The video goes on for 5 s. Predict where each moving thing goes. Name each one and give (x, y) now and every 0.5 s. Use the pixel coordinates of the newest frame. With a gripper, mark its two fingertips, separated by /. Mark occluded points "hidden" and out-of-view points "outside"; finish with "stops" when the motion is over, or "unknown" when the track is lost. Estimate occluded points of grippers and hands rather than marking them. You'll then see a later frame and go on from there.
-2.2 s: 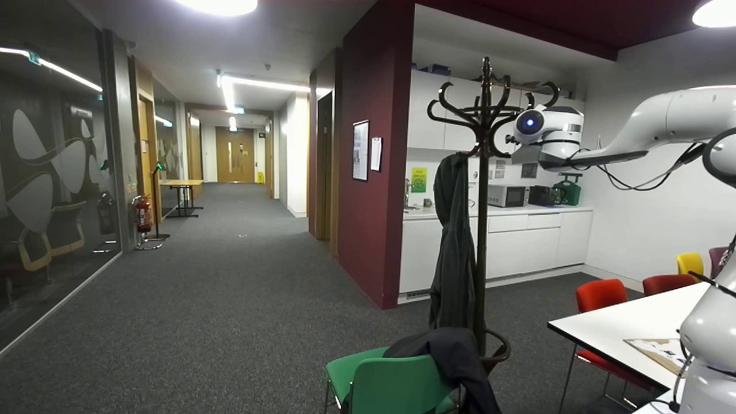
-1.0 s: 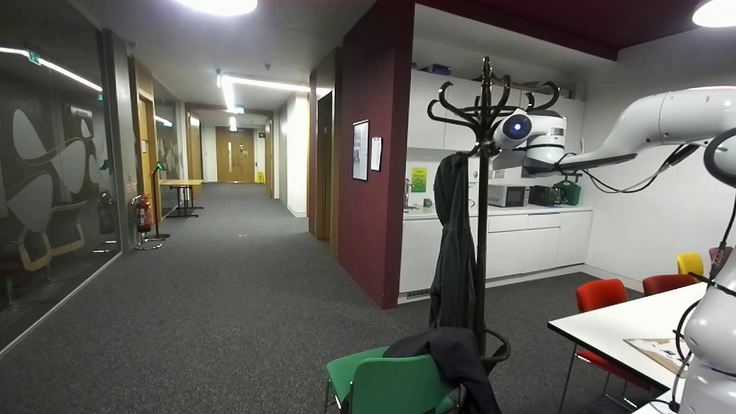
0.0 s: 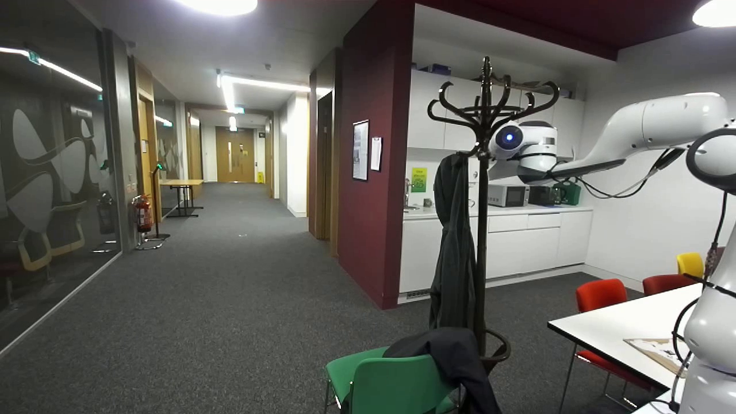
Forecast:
gripper: (508, 152)/(485, 157) (509, 150)/(486, 155) (512, 150)/(488, 154) (514, 148)/(491, 152) (519, 145)/(496, 150) (520, 146)/(496, 150) (522, 146)/(498, 150) (531, 147)/(507, 151) (548, 151)/(523, 155) (547, 150)/(522, 154) (536, 150)/(512, 155)

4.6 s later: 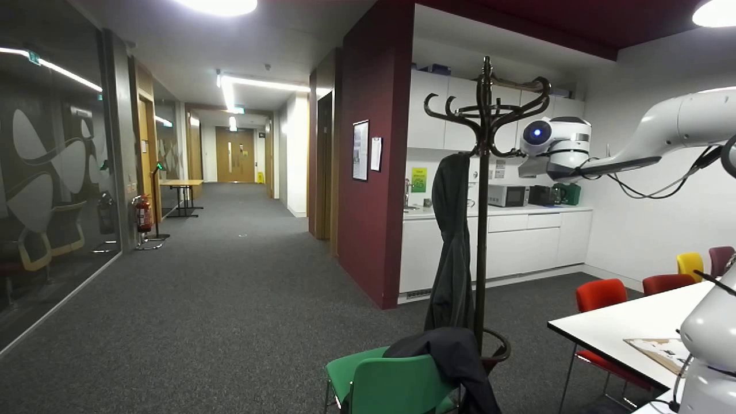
gripper: (544, 150)/(519, 154) (535, 151)/(511, 156) (531, 150)/(507, 155) (529, 149)/(505, 154) (532, 148)/(508, 153) (537, 149)/(513, 153) (547, 151)/(523, 155) (546, 146)/(522, 150) (527, 135)/(503, 139) (511, 137)/(487, 141) (506, 144)/(483, 148)

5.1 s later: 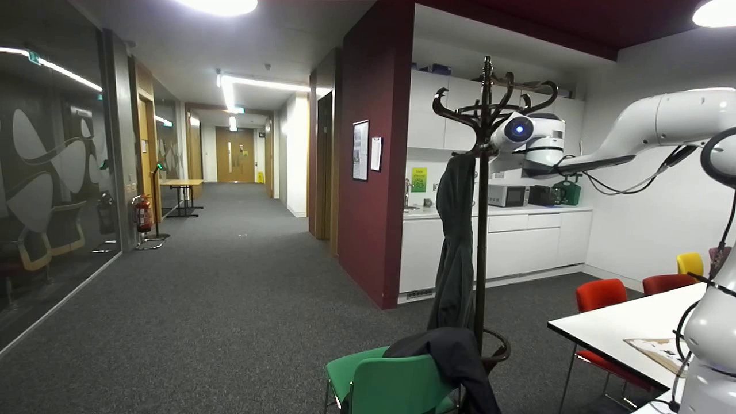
gripper: (506, 144)/(483, 148) (509, 145)/(486, 150) (513, 147)/(490, 151) (514, 150)/(491, 154) (516, 148)/(493, 152) (525, 144)/(501, 148) (542, 145)/(517, 149) (555, 144)/(530, 148) (540, 143)/(514, 147) (519, 143)/(494, 147) (495, 146)/(472, 148)

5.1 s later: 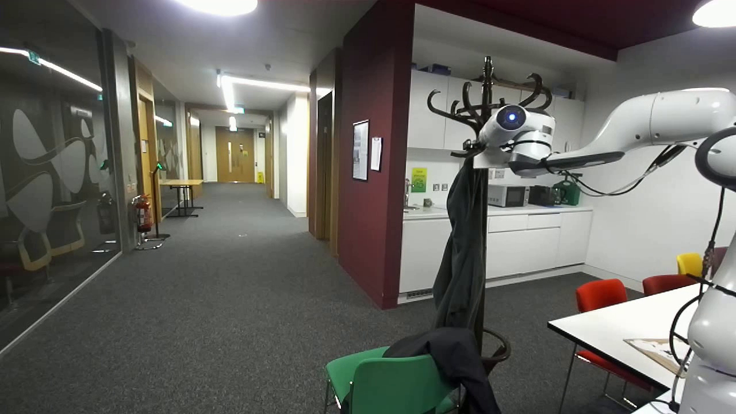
dark grey jacket: (462, 261) (462, 261) (462, 261) (462, 261) (462, 261) (462, 261) (462, 261) (461, 259) (456, 255) (445, 251) (435, 248)
gripper: (492, 148)/(469, 149) (481, 153)/(457, 155) (489, 160)/(466, 165) (487, 163)/(464, 168) (486, 160)/(464, 165) (480, 163)/(466, 167) (473, 165)/(472, 165) (472, 162)/(471, 162) (466, 153)/(464, 153) (448, 143)/(446, 144) (438, 139)/(436, 140)

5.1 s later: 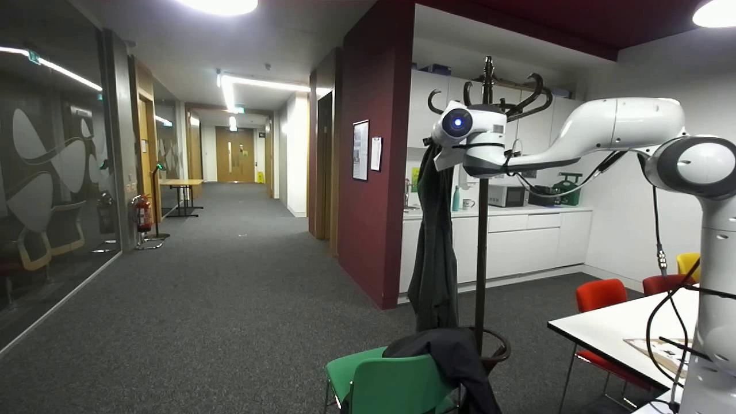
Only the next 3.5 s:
dark grey jacket: (434, 247) (431, 240) (427, 239) (427, 244) (430, 246) (430, 291) (427, 369) (427, 370)
gripper: (438, 138)/(437, 139) (439, 131)/(437, 131) (427, 132)/(426, 132) (425, 140)/(424, 140) (438, 137)/(436, 138) (446, 130)/(437, 132) (458, 119)/(437, 124) (468, 112)/(445, 116)

